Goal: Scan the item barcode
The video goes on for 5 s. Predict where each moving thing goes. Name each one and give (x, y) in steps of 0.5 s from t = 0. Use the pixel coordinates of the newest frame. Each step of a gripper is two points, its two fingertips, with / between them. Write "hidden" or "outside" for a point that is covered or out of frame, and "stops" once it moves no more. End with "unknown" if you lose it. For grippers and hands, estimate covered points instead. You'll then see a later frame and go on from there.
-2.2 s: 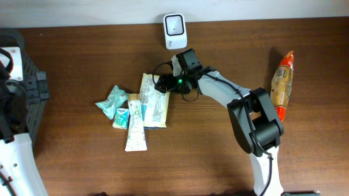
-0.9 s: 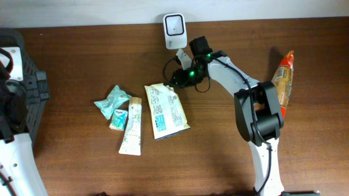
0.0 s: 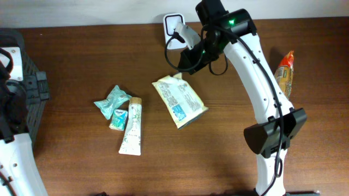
yellow snack bag: (180, 100) (178, 100) (181, 94) (180, 92) (176, 96) (179, 99) (179, 101) (177, 104) (175, 108) (173, 111) (172, 106)
robot's right gripper: (179, 69)/(179, 69) (174, 105)/(186, 104) (179, 114)/(191, 115) (197, 83)/(213, 87) (186, 92)/(186, 92) (171, 84)/(182, 68) (170, 94)/(171, 91) (163, 106)/(168, 95) (157, 105)/(163, 96) (160, 101)/(160, 101) (170, 94)/(170, 94)

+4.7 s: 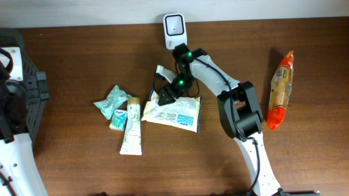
yellow snack bag: (172, 111) (172, 103) (179, 94) (179, 98) (179, 95) (187, 96) (189, 94) (193, 94) (191, 93) (194, 93) (198, 86)
robot's right gripper: (158, 104)/(165, 98) (166, 86)/(181, 78) (174, 94)/(174, 94) (169, 95)/(169, 77) (169, 92)/(171, 92) (168, 92)/(182, 89) (170, 89)/(180, 88) (161, 92)/(179, 91) (170, 88)/(170, 88) (167, 97)/(182, 92) (217, 78)/(233, 81)

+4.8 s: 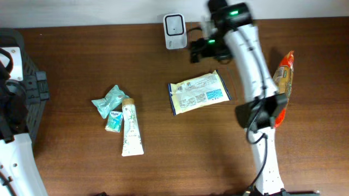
yellow snack bag: (199, 93) (198, 77) (196, 62) hidden (200, 37) (205, 59) (207, 79) (206, 83) (206, 86) (201, 90) (195, 88)
robot's right gripper: (192, 62)/(216, 59) (192, 94)/(195, 92) (203, 55)/(203, 55) (177, 78)/(177, 77) (219, 33)/(219, 33) (216, 56)/(216, 56) (182, 84)/(202, 76) (206, 64)/(223, 65) (208, 73)/(214, 73) (198, 86)/(221, 91) (191, 90)/(207, 82)

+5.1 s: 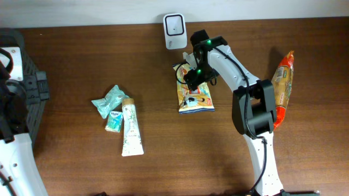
yellow snack bag: (194, 88) (191, 71) (188, 54) (182, 45) (177, 39) (171, 32) (212, 61) (254, 91) stops
white tube with gold cap: (131, 128) (131, 128) (131, 128) (131, 128) (131, 128) (131, 128) (131, 128) (131, 128) (131, 128) (141, 124) (154, 118)
robot's right gripper: (191, 89)/(206, 79) (180, 90)/(200, 84) (174, 61)/(174, 61) (183, 24)/(183, 24) (183, 38)/(183, 38) (170, 14)/(170, 14) (233, 52)/(234, 52) (242, 51)/(266, 59) (129, 113)/(141, 108) (139, 120)/(141, 119) (158, 108)/(167, 104)

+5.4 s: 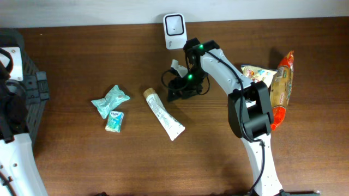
white tube with gold cap: (164, 114) (159, 111) (167, 87) (174, 63) (181, 44) (185, 33) (194, 46) (234, 83) (234, 96) stops
small teal tissue pack: (114, 121) (114, 121) (114, 121) (114, 121) (114, 121) (114, 121) (114, 121) (114, 121) (114, 121) (125, 120) (154, 117)
robot's right gripper: (168, 101)/(181, 98) (158, 113)/(158, 113) (158, 117)/(167, 116) (168, 93)/(169, 92) (183, 45)/(183, 45) (197, 37)/(197, 37) (189, 45)/(189, 44) (232, 107)/(233, 107) (143, 79)/(157, 73) (112, 119)/(121, 112) (162, 114)/(169, 110)

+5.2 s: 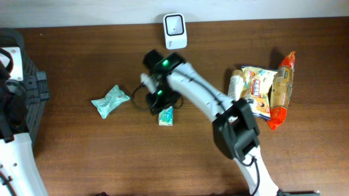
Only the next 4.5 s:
small teal tissue pack: (166, 115) (172, 105) (178, 95) (180, 103) (179, 112) (179, 114) (180, 113) (182, 111) (185, 110) (187, 108)
robot's right gripper: (151, 116)/(160, 111) (178, 106)/(180, 105) (177, 76)/(180, 75) (170, 99)/(172, 98) (181, 103)/(186, 103) (189, 105)/(195, 102) (177, 124)/(181, 122) (169, 112)/(173, 106) (186, 100)/(193, 98) (188, 86)/(198, 83)

